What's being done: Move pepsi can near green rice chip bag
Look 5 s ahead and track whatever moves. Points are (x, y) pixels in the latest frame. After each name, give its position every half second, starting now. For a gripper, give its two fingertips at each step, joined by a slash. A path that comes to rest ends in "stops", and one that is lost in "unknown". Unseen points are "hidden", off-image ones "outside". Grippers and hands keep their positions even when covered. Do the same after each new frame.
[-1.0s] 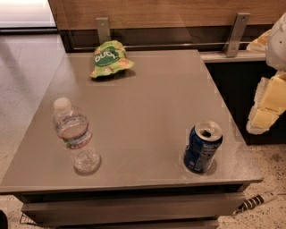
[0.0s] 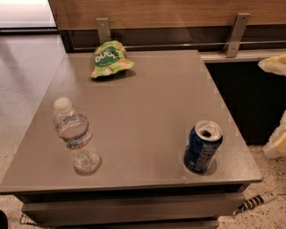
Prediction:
blue pepsi can: (202, 147) (202, 147) (202, 147) (202, 147) (202, 147) (202, 147) (202, 147) (202, 147) (202, 148) (201, 148) (208, 126)
robot gripper: (260, 64)/(266, 153) (252, 74)/(259, 160) (241, 82)/(244, 169) (232, 89)/(231, 176) (226, 93)/(220, 175) (219, 99)/(209, 178) (208, 111)/(198, 179) (199, 123)/(189, 173) (197, 130)/(187, 160) (197, 130)/(186, 159) (203, 111)/(194, 136)

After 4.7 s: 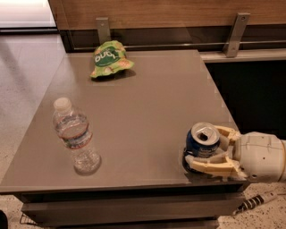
blue pepsi can: (201, 148) (211, 116) (221, 84) (216, 61) (199, 56) (183, 57) (170, 55) (157, 53) (150, 53) (146, 55) (144, 55)
robot gripper: (197, 130)/(186, 159) (206, 101)/(197, 124) (216, 72)/(208, 89) (211, 51)/(204, 65) (195, 47)/(189, 60) (180, 47)/(174, 60) (168, 45)/(161, 59) (155, 43)/(149, 57) (147, 44)/(141, 58) (144, 45)/(137, 59) (142, 45)/(135, 59)

